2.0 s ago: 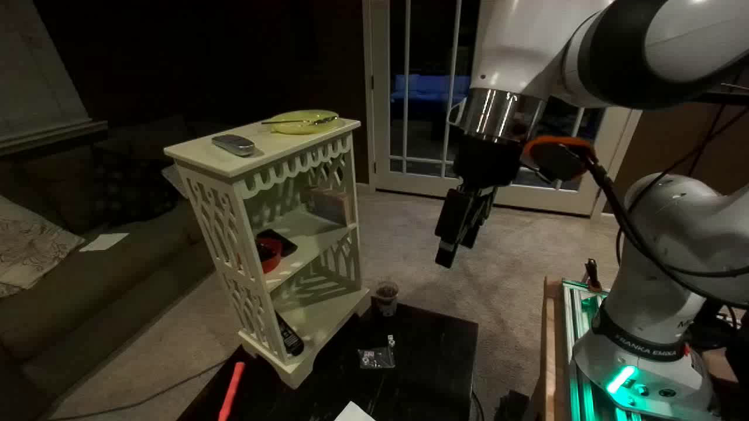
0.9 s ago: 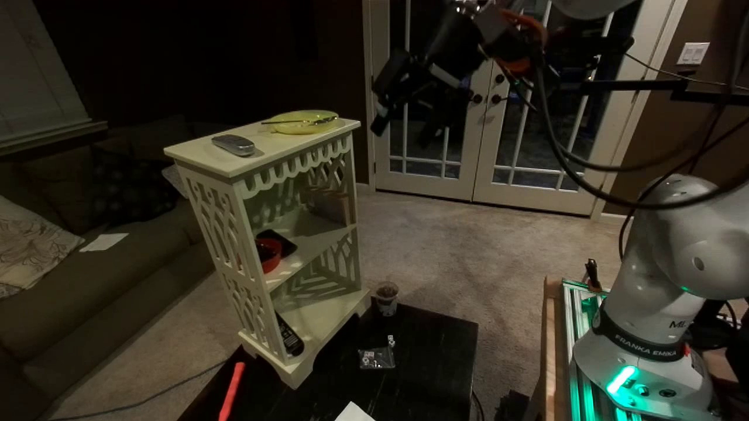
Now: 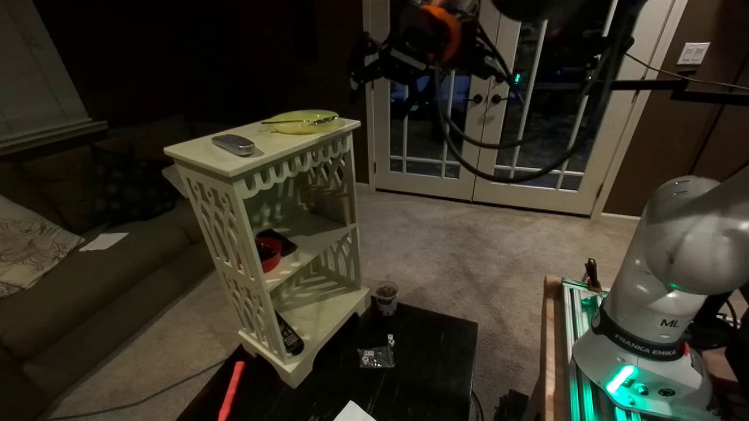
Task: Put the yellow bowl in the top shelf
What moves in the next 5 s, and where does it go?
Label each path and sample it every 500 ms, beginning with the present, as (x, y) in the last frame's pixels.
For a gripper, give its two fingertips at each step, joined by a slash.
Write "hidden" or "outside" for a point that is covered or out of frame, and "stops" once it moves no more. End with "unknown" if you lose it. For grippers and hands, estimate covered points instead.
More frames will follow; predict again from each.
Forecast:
gripper: (398, 116)/(354, 101) (375, 124)/(336, 110) (368, 125)/(331, 108) (373, 135)/(343, 119) (372, 135)/(341, 119) (368, 139)/(340, 122) (347, 125)/(320, 107) (342, 122)/(314, 105) (346, 131)/(320, 115) (340, 126)/(316, 110) (334, 129)/(316, 118)

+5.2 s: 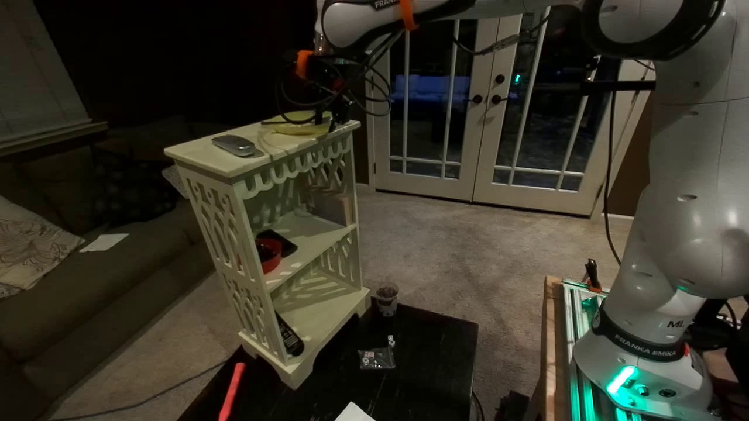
yellow bowl: (300, 123) (298, 120) (298, 115) (310, 96) (345, 103) (386, 133) (390, 150) (387, 181) (376, 199) (365, 217) (356, 232)
metal spoon: (297, 120) (295, 117) (295, 111) (307, 94) (342, 101) (384, 133) (387, 151) (381, 183) (366, 198) (351, 213) (339, 225)
gripper: (333, 130)/(320, 123) (327, 124)/(326, 123) (328, 113)/(328, 113) (343, 98)/(342, 98) (389, 102)/(387, 101) (431, 132)/(430, 132) (432, 139)/(430, 139) (430, 175)/(429, 174) (421, 209)/(419, 208) (400, 226)/(399, 226) (393, 236)/(392, 235)

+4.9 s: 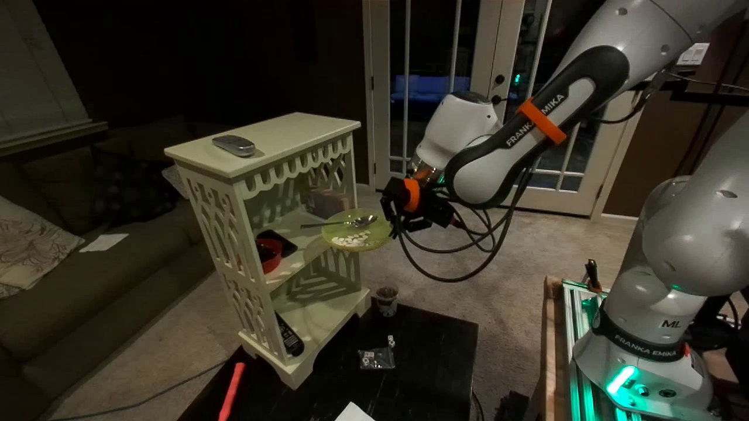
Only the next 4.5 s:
yellow bowl: (357, 230) (352, 236) (339, 234) (325, 235) (314, 232) (305, 229) stops
metal spoon: (341, 223) (335, 229) (324, 227) (310, 229) (300, 226) (291, 224) (294, 218) stops
gripper: (393, 235)/(392, 234) (391, 240)/(390, 239) (373, 240)/(372, 239) (355, 238)/(354, 238) (353, 237)/(352, 237) (340, 236)/(339, 235) (336, 229)/(335, 228) (336, 233)/(335, 233) (339, 235)/(328, 227) (363, 233)/(339, 220)

